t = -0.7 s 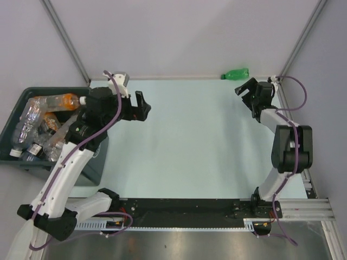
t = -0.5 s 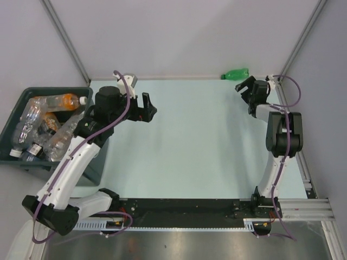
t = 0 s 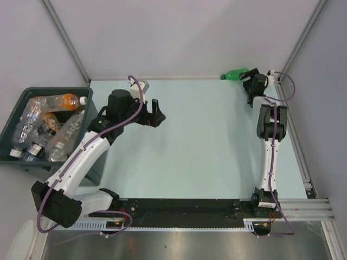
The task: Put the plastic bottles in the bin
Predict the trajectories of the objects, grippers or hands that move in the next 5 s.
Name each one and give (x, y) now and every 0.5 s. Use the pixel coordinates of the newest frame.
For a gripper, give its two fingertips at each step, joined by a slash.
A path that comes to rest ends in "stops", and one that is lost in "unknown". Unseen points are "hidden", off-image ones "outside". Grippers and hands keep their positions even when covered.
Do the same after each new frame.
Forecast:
green plastic bottle: (236, 74) (236, 74) (236, 72) (228, 74) (207, 88) (194, 102) (185, 117) (180, 123) (145, 107) (74, 94) (42, 108)
robot's left gripper: (148, 112)/(165, 117) (151, 114)/(167, 118) (150, 114)/(166, 118) (147, 114)/(163, 118) (149, 117)/(164, 123) (158, 121)/(169, 132) (171, 127)/(181, 136) (176, 131)/(181, 135) (150, 120)/(159, 122) (68, 106)/(82, 102) (27, 114)/(48, 101)
robot's right gripper: (241, 74)/(247, 85) (239, 68)/(243, 78) (239, 71)/(242, 78) (243, 55)/(247, 62) (207, 73)/(215, 75) (193, 105)/(201, 104) (181, 117)/(189, 114) (178, 118)/(187, 115) (178, 120)/(190, 118) (186, 120)/(199, 119) (189, 119)/(201, 119)

